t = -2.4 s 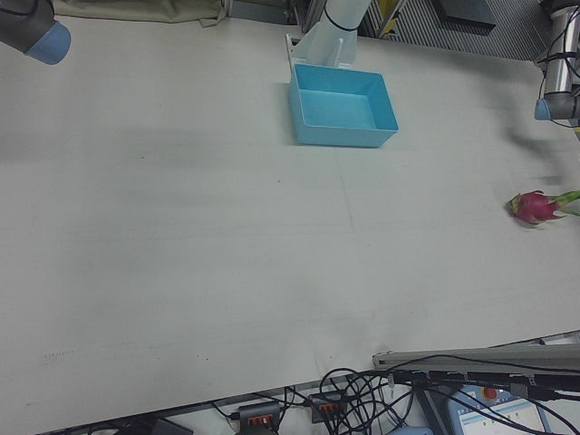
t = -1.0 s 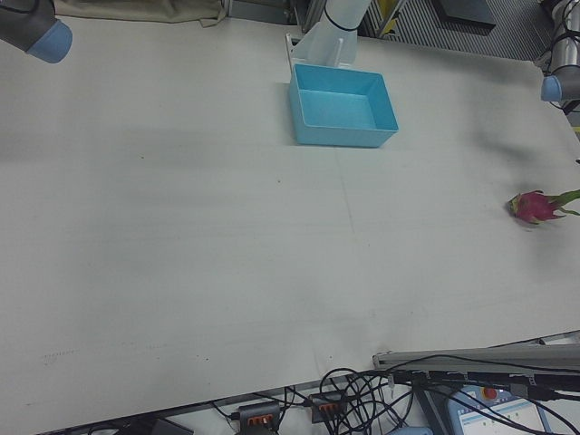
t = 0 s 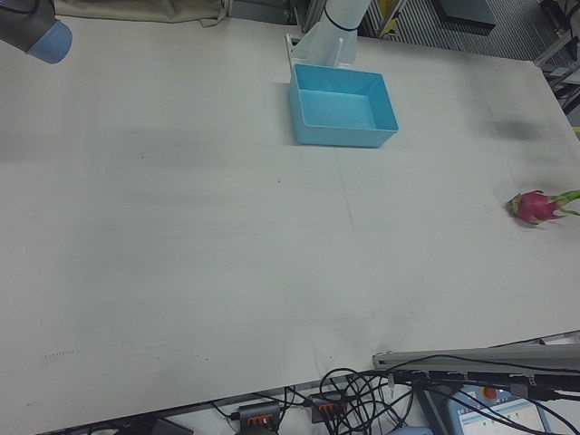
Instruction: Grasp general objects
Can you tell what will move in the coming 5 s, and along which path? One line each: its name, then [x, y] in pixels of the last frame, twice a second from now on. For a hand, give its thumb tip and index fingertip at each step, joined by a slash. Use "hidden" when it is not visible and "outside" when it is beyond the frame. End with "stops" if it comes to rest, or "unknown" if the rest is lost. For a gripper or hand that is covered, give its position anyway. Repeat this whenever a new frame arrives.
white five-fingered robot hand: outside outside [560, 158]/[578, 206] [550, 164]/[575, 212] [541, 170]/[570, 218] [530, 176]/[554, 224] [521, 179]/[545, 227] [515, 181]/[538, 228] [511, 182]/[534, 228] [506, 182]/[529, 228] [508, 189]/[526, 223]

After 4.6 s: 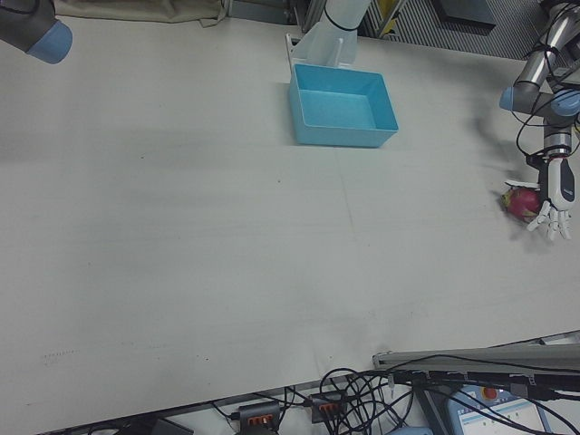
pink dragon fruit: [528, 202] [530, 202] [531, 202] [537, 199] [541, 196] stops
white five-fingered robot hand: [506, 182]/[528, 228] [509, 190]/[526, 222] [512, 198]/[523, 217] [520, 199]/[526, 208] [525, 198]/[531, 203] [520, 186]/[537, 208] [516, 174]/[544, 213] [516, 172]/[552, 217] [519, 175]/[561, 219] [522, 175]/[566, 219] [524, 173]/[568, 217]

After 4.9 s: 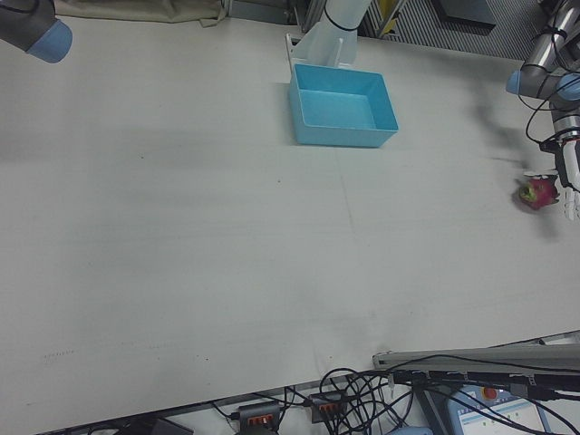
pink dragon fruit: [541, 192] [541, 192] [541, 193] [541, 193] [541, 195] [540, 196] [538, 196] [538, 195] [538, 190] [535, 179] [511, 150]
white five-fingered robot hand: [525, 173]/[568, 217] [524, 174]/[567, 217] [522, 174]/[566, 218] [521, 175]/[565, 218] [520, 177]/[561, 220] [518, 178]/[555, 221] [516, 178]/[543, 218] [516, 176]/[539, 214] [516, 171]/[541, 207] [513, 158]/[546, 194] [504, 133]/[512, 164]

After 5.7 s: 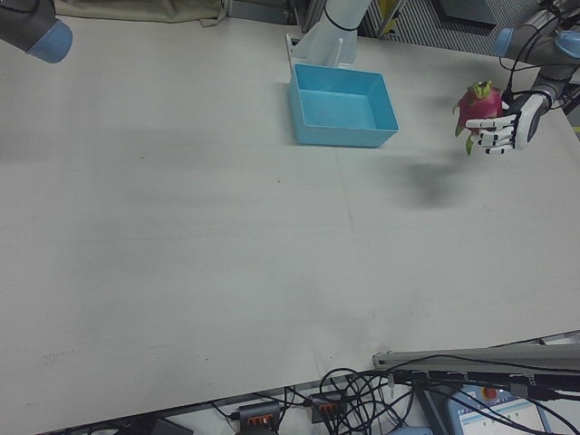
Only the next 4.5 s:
pink dragon fruit: [478, 111] [451, 88] [429, 72] [418, 65] [406, 57] [394, 48] [380, 52] [363, 70] [346, 89] [336, 100]
white five-fingered robot hand: [490, 98]/[467, 123] [465, 77]/[437, 94] [446, 63]/[414, 73] [436, 57]/[403, 67] [425, 44]/[389, 59] [413, 30]/[376, 52] [405, 21]/[366, 51] [402, 18]/[362, 59] [399, 15]/[358, 67] [397, 14]/[356, 72]

